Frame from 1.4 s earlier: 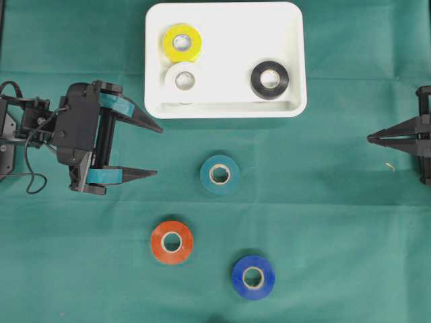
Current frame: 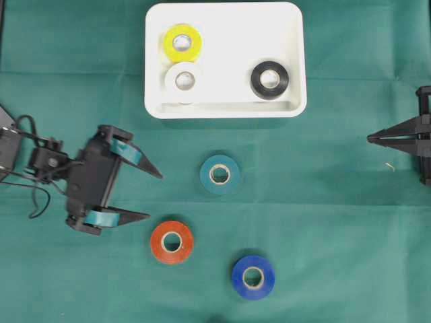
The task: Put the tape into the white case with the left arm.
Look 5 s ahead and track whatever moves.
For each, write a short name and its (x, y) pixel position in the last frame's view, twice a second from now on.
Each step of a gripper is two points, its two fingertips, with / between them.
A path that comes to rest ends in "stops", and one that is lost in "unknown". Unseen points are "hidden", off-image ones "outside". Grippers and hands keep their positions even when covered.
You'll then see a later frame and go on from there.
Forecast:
red tape roll: (172, 242) (172, 242) (172, 242) (172, 242) (171, 241) (170, 239) (170, 241) (181, 210) (194, 151) (203, 88) (211, 69)
robot's left gripper: (161, 175)/(146, 219) (175, 199)/(158, 241) (188, 206)/(173, 245) (188, 207)/(174, 245) (182, 222)/(178, 234) (180, 221)/(175, 233) (180, 222)/(174, 235) (190, 194)/(186, 207) (200, 122)/(199, 135) (205, 63)/(206, 76) (214, 30)/(215, 42)

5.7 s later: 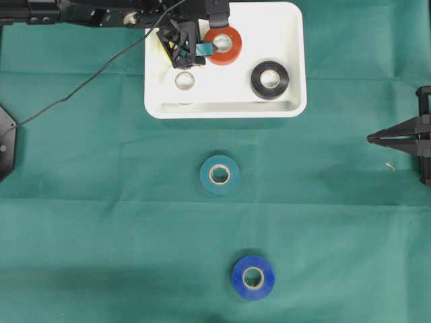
robot's left gripper: (212, 7)/(218, 49) (204, 15)/(209, 58) (197, 50)/(200, 97) (171, 97)/(169, 147) (152, 130)/(144, 181) (152, 132)/(144, 182) (165, 146)/(156, 195) (186, 172)/(175, 220) (213, 200)/(201, 246) (243, 223)/(232, 268) (257, 236)/(251, 282)

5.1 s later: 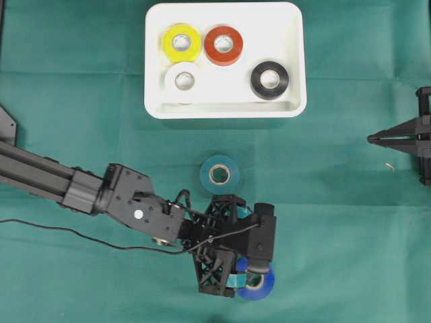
blue tape roll: (253, 277) (253, 277) (248, 276) (244, 274) (239, 274) (227, 263) (226, 248) (228, 167) (226, 99) (224, 74) (223, 76)
robot's left gripper: (257, 237)/(252, 282) (259, 240)/(256, 283) (260, 242)/(258, 280) (255, 250)/(255, 263) (246, 254)/(245, 267) (233, 242)/(231, 256) (233, 226)/(232, 239) (233, 144)/(233, 157) (228, 76)/(230, 88) (224, 53)/(227, 64) (224, 54)/(226, 66)

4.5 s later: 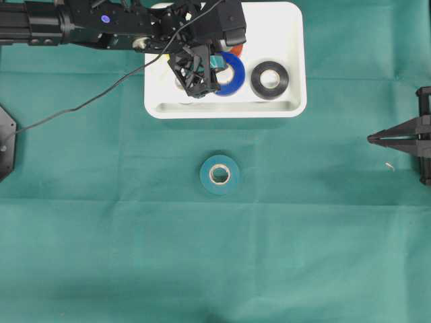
blue tape roll: (224, 74) (223, 76) (229, 80) stops
robot's left gripper: (224, 53)/(227, 64) (224, 54)/(226, 66) (215, 46)/(223, 82) (214, 54)/(220, 92) (188, 82)/(190, 125) (148, 97)/(147, 141) (113, 104)/(111, 148) (104, 105)/(102, 148) (134, 125)/(129, 167) (178, 137)/(175, 178) (205, 143)/(204, 181)

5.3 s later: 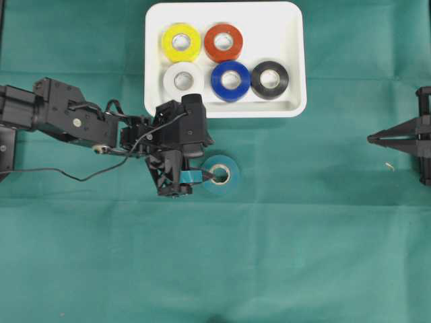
teal tape roll: (220, 174) (220, 174) (220, 174) (220, 171) (211, 173) (207, 176) (216, 130) (234, 87) (246, 70) (249, 66) (249, 65)
robot's left gripper: (213, 141)/(215, 177) (214, 144)/(219, 179) (222, 146)/(226, 176) (222, 155)/(224, 165) (215, 157)/(216, 168) (211, 157)/(212, 169) (215, 116)/(216, 128) (237, 61)/(239, 72) (247, 45)/(250, 57) (246, 33)/(254, 68) (245, 32)/(253, 68)

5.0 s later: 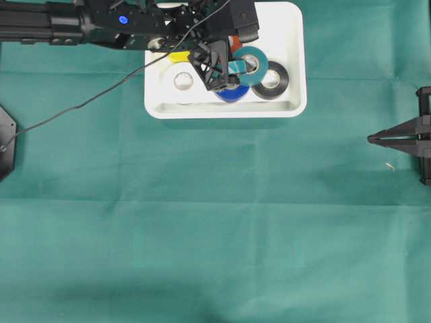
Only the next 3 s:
robot's left gripper: (245, 32)/(252, 68) (233, 49)/(238, 88) (214, 71)/(216, 113) (191, 102)/(190, 145) (188, 120)/(184, 163) (153, 116)/(148, 159) (117, 112)/(112, 156)

